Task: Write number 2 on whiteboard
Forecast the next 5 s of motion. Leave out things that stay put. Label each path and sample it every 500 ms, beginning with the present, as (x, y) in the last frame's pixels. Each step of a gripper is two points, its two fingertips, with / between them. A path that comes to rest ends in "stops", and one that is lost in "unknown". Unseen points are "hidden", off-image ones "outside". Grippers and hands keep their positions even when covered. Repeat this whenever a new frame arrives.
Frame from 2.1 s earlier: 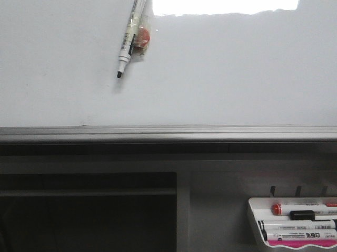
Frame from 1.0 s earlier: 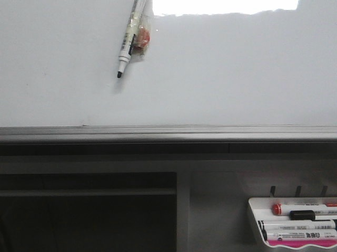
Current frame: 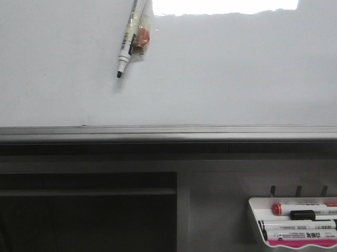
black marker with taped red magnet: (133, 31) (133, 31) (133, 31) (132, 31) (134, 32) (156, 40) (185, 39) (215, 35) (236, 31) hidden (239, 0)
left gripper: outside outside (117, 12)/(73, 21) (158, 12)/(151, 37) (152, 20)/(138, 44) (149, 58)/(135, 56) (173, 63)/(141, 67) (204, 57)/(150, 78) (230, 49)/(182, 64) outside outside

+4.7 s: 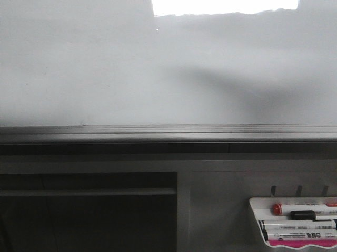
black marker with taped red magnet: hidden (239, 0) (242, 4) (280, 8) (258, 48) (249, 39) (243, 16) (241, 12) (244, 21) (242, 18) (205, 8)
left gripper: outside outside outside outside outside outside outside (217, 30)/(192, 34) (226, 35)/(199, 39) (226, 41)/(183, 59) (199, 26)/(161, 39)
right gripper: outside outside (253, 0)/(261, 0) (290, 0)/(300, 2) (268, 33)/(278, 44) outside outside (271, 0)/(284, 4) (273, 0)/(285, 4) (274, 0)/(286, 2) outside

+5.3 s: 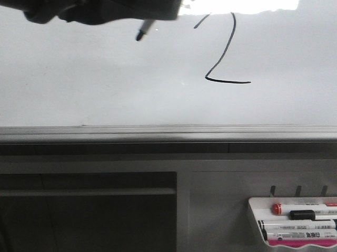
black marker with taped red magnet: (168, 0) (117, 1) (128, 20) (127, 27) stops
left gripper: (176, 9)/(153, 6) (126, 12)/(105, 20) (161, 17)/(134, 39) (153, 17)/(117, 30) outside outside outside outside outside outside outside

